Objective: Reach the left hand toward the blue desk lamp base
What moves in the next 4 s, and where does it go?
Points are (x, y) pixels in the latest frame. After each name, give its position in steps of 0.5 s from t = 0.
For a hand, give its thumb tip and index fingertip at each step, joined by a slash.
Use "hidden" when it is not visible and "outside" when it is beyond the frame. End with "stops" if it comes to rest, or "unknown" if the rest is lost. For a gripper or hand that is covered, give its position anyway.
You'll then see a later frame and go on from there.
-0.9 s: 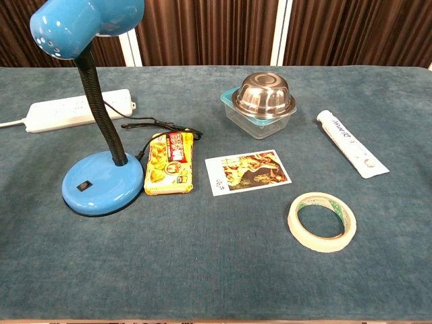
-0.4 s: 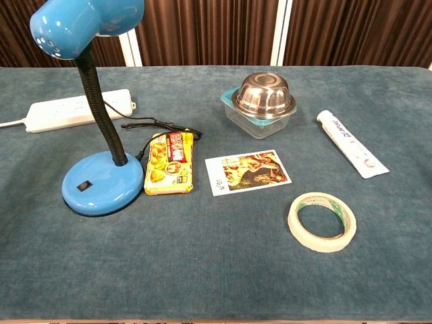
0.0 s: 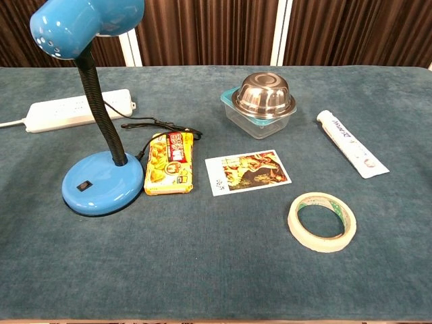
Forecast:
left robot hand: outside outside outside outside (29, 206)/(75, 179) (42, 210)/(87, 183) (38, 200)/(83, 171) (29, 181)/(71, 151) outside

